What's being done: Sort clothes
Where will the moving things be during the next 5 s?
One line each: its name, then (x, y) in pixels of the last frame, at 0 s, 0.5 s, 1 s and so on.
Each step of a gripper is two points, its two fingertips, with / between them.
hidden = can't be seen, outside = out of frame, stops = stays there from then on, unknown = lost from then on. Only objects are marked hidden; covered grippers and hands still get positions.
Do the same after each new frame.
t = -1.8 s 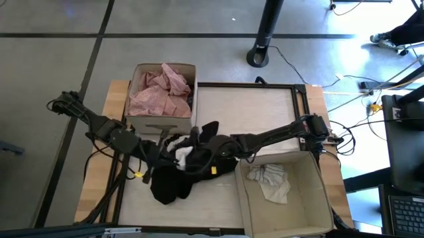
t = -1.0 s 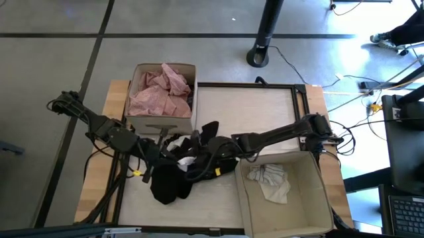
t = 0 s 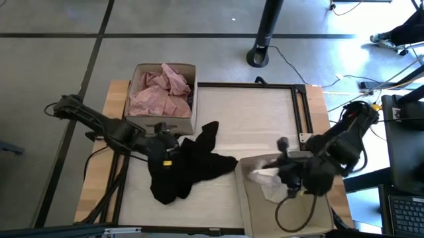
white sock: (266, 177) (272, 179) (276, 179) stops
white sock: (178, 142) (178, 142) (178, 142) (181, 140) (187, 138) (191, 144) (196, 150) (195, 147) (215, 149) (252, 169) (266, 172)
robot's left gripper: (178, 144)/(178, 151) (174, 143)/(176, 149) (175, 140)/(177, 146) (177, 137)/(177, 137) (184, 132)/(184, 132) (193, 139)/(193, 139) (193, 147)/(193, 147) (194, 149)/(194, 149) (187, 143)/(188, 151) (179, 144)/(180, 151) (180, 154)/(181, 161)
robot's right gripper: (261, 167)/(261, 167) (275, 175)/(275, 171) (279, 179)/(280, 169) (280, 188)/(279, 177) (255, 159)/(256, 148) (215, 156)/(213, 146) (195, 153)/(193, 143) (194, 150)/(194, 149) (217, 148)/(217, 148) (267, 161)/(267, 160) (284, 160)/(284, 159)

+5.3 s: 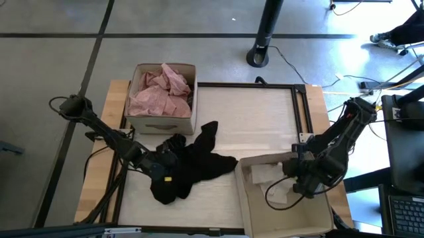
large black garment: (188, 165) (177, 166) (174, 167) (174, 167) (175, 166) (189, 156) (190, 154) (191, 153) (192, 153) (194, 149) (213, 137)
black striped sock: (175, 143) (167, 143) (166, 143) (166, 143) (166, 143) (176, 141) stops
robot's left gripper: (178, 164)/(178, 171) (151, 165)/(153, 171) (165, 160)/(165, 167) (147, 161)/(149, 168) (147, 174)/(149, 180) (165, 163)/(166, 168) (173, 158)/(174, 164) (177, 155)/(179, 160) (179, 159)/(179, 166) (175, 166)/(174, 174) (174, 167)/(173, 174)
robot's right gripper: (285, 169)/(285, 167) (288, 175)/(288, 165) (275, 175)/(274, 161) (226, 171)/(223, 158) (192, 163)/(188, 152) (192, 165)/(188, 155) (186, 160)/(184, 150) (185, 157)/(185, 155) (183, 154)/(183, 153) (192, 136)/(192, 134) (216, 115)/(216, 112)

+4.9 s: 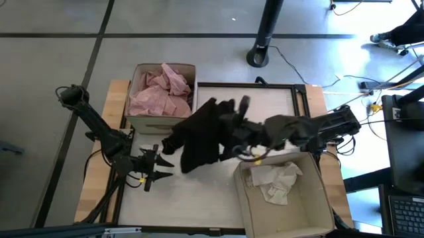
large black garment: (204, 134) (251, 149) (288, 163) (282, 172) (276, 182) (273, 188) stops
robot's right gripper: (209, 118)/(210, 116) (261, 112)/(262, 109) (326, 151)/(328, 147) (314, 181)/(314, 178) (275, 173)/(275, 171) (274, 172)/(274, 165) (259, 163)/(259, 148) (210, 137)/(211, 123) (205, 149)/(204, 138) (205, 156)/(204, 146) (205, 150)/(205, 150)

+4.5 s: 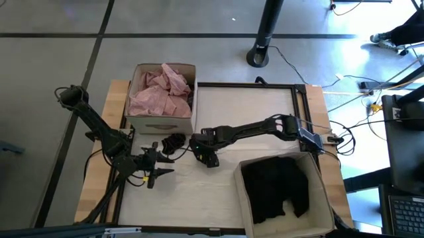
black striped sock: (203, 151) (203, 150) (204, 149) (220, 142) (264, 160) (264, 175) (263, 178) stops
robot's right gripper: (205, 156)/(204, 146) (205, 150)/(205, 150) (205, 150)/(205, 149) (226, 141)/(226, 141) (270, 157)/(270, 156) (272, 172)/(273, 167) (243, 166)/(243, 151) (202, 151)/(201, 137) (187, 152)/(184, 140) (182, 144)/(183, 133) (183, 139)/(183, 138)

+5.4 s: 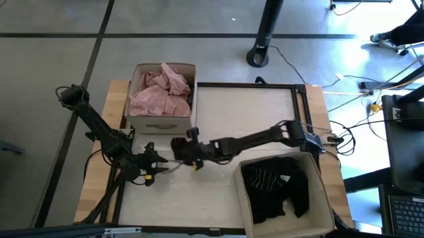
black striped sock: (180, 147) (200, 147) (238, 173) (263, 175) (270, 172) stops
robot's left gripper: (168, 162)/(169, 169) (169, 162)/(169, 169) (169, 161)/(169, 168) (169, 159)/(170, 166) (170, 160)/(171, 167) (175, 153)/(176, 160) (186, 154)/(184, 161) (185, 139)/(185, 143) (178, 135)/(178, 137) (174, 134)/(174, 135) (171, 134)/(171, 136)
robot's right gripper: (183, 143)/(183, 142) (203, 144)/(203, 144) (244, 168)/(244, 167) (275, 173)/(275, 172) (270, 169)/(270, 159) (243, 142)/(239, 132) (235, 134)/(235, 133) (249, 128)/(249, 128) (261, 125)/(261, 124) (269, 121)/(269, 120) (268, 120)/(268, 119)

